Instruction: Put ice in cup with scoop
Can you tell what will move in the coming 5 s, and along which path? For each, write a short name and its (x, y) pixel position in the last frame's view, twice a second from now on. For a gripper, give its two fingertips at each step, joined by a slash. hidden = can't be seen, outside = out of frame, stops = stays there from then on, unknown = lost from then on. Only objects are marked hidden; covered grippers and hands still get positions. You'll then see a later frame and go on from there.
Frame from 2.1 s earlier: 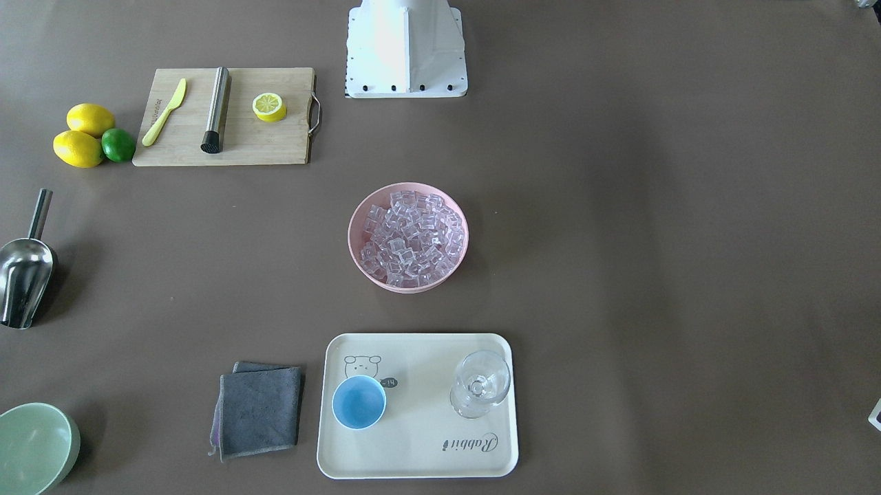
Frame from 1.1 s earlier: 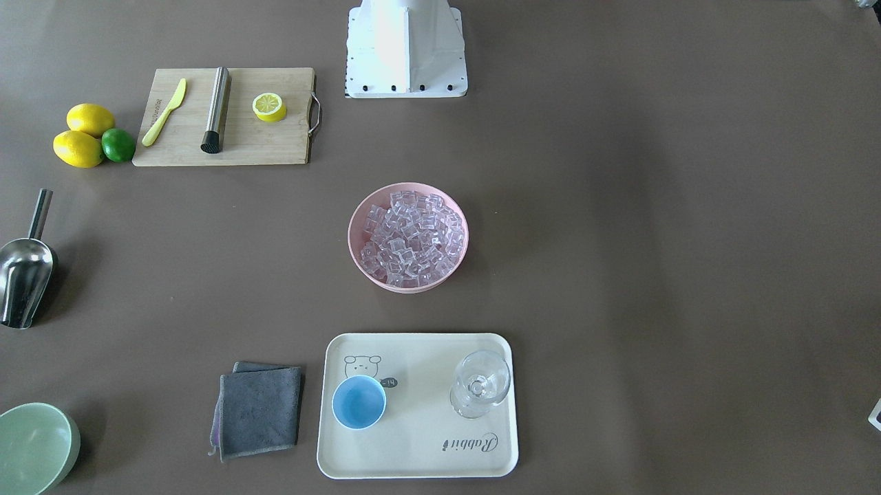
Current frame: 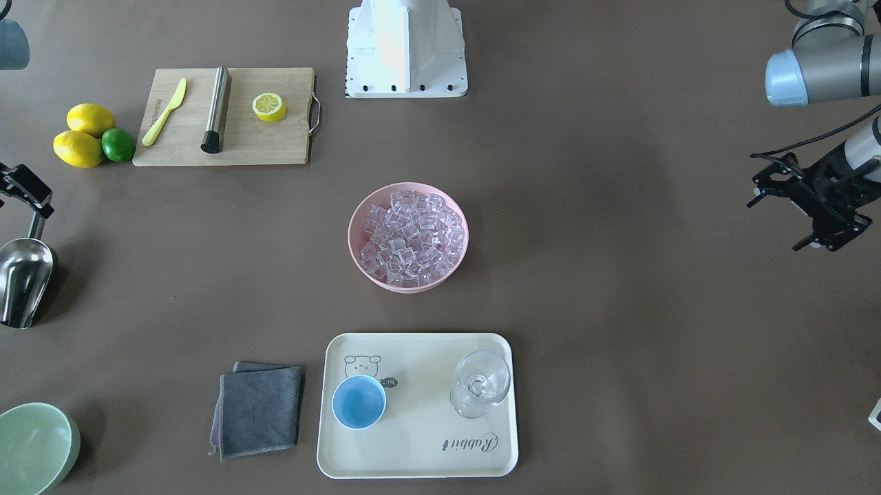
metal scoop: (26, 269) (26, 269) (26, 269) (27, 269) (33, 261) (61, 258) (100, 244) (143, 226) (192, 218) (237, 217) (268, 209)
robot's left gripper: (800, 243)/(755, 205) (718, 258)/(690, 212) (602, 252)/(588, 206) (550, 272)/(541, 225) (506, 280)/(498, 233) (485, 282)/(478, 235) (473, 280)/(465, 234) stops
robot's right gripper: (52, 216)/(6, 210) (64, 211)/(18, 206) (70, 213)/(28, 208) (63, 215)/(47, 214) (67, 201)/(56, 202) (78, 191)/(64, 194) (87, 192)/(72, 198) (92, 167)/(79, 176) (114, 177)/(104, 187) (174, 177)/(165, 188) (193, 168)/(187, 180)

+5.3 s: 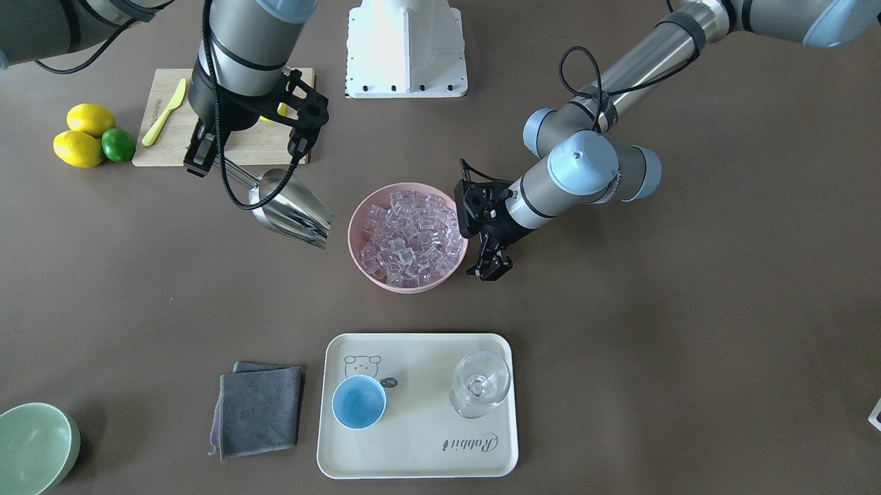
metal scoop: (285, 205) (308, 206) (330, 211) (351, 217) (367, 223) (373, 228) (369, 232) (366, 235) (365, 236) (364, 236) (338, 274)
small clump of clear ice cubes: (399, 247) (399, 247) (399, 247) (399, 247) (400, 248) (402, 249) (402, 251) (402, 252) (402, 252) (402, 252) (375, 294)
robot's right gripper: (205, 161)/(200, 173) (240, 158)/(236, 170) (266, 168)/(263, 180) (285, 184)/(283, 195) (307, 189)/(305, 200) (307, 199)/(305, 209) (305, 202)/(303, 212) (298, 214)/(294, 224) (297, 223)/(292, 233) (293, 213)/(288, 222) (303, 208)/(297, 217)

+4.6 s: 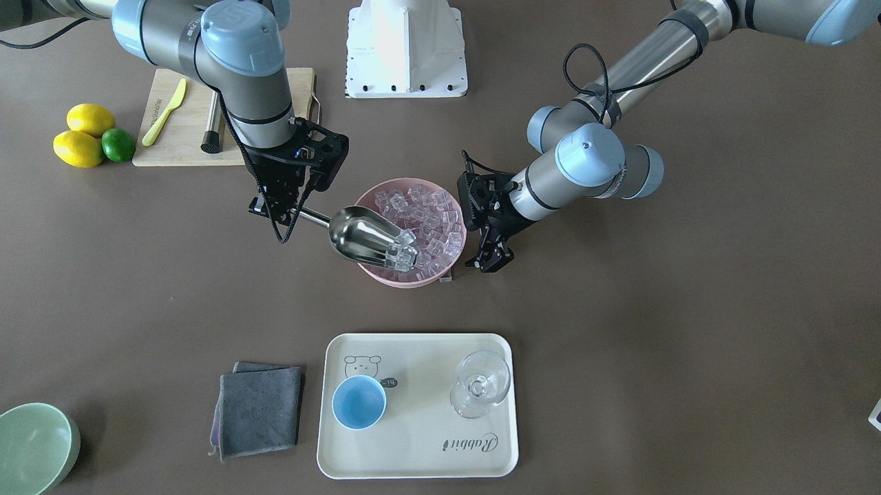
metal scoop: (363, 237) (330, 285) (297, 334) (268, 377) (276, 371) (285, 364) (265, 349) (214, 323) (56, 310) (68, 289) (79, 285)
small clump of clear ice cubes: (402, 252) (367, 306) (332, 360) (302, 408) (322, 406) (342, 404) (356, 403) (365, 403) stops
robot's left gripper: (466, 268)/(457, 223) (466, 268)/(457, 222) (466, 268)/(457, 222) (468, 268)/(459, 222) (488, 256)/(478, 212) (507, 248)/(496, 203) (588, 262)/(556, 220) (722, 256)/(668, 230) (873, 243)/(813, 234) outside outside
robot's right gripper: (295, 213)/(289, 222) (302, 207)/(295, 216) (254, 231)/(245, 241) (223, 312)/(211, 323) (223, 317)/(211, 328) (225, 298)/(213, 310) (212, 296)/(201, 308) (168, 262)/(156, 273) (39, 223)/(22, 229) outside outside

